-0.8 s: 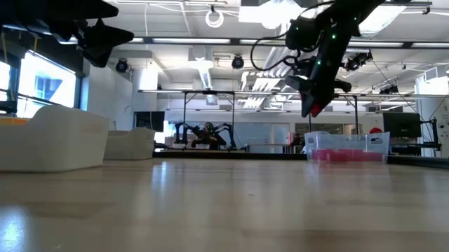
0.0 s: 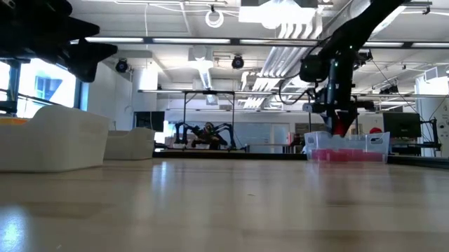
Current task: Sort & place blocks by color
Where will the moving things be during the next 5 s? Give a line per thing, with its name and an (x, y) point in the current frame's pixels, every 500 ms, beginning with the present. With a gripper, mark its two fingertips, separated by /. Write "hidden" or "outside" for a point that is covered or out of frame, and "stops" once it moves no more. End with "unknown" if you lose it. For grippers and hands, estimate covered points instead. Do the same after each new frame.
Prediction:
red block: (339, 130) (338, 145) (333, 149) stops
robot's left gripper: (116, 49)/(100, 32) (123, 46)/(109, 35) (131, 46)/(120, 36) (128, 37)/(116, 24) (121, 40)/(109, 28) (116, 48)/(103, 36) (116, 52)/(103, 41) (120, 61)/(108, 51) (122, 67)/(113, 58) stops
robot's right gripper: (331, 137)/(338, 136) (329, 142)/(343, 140) (318, 109)/(329, 110) (320, 54)/(328, 62) (334, 58)/(339, 70) (334, 60)/(335, 74) (337, 67)/(335, 81) (342, 65)/(339, 79) (344, 71)/(341, 84) (346, 78)/(343, 90) (346, 78)/(343, 90)

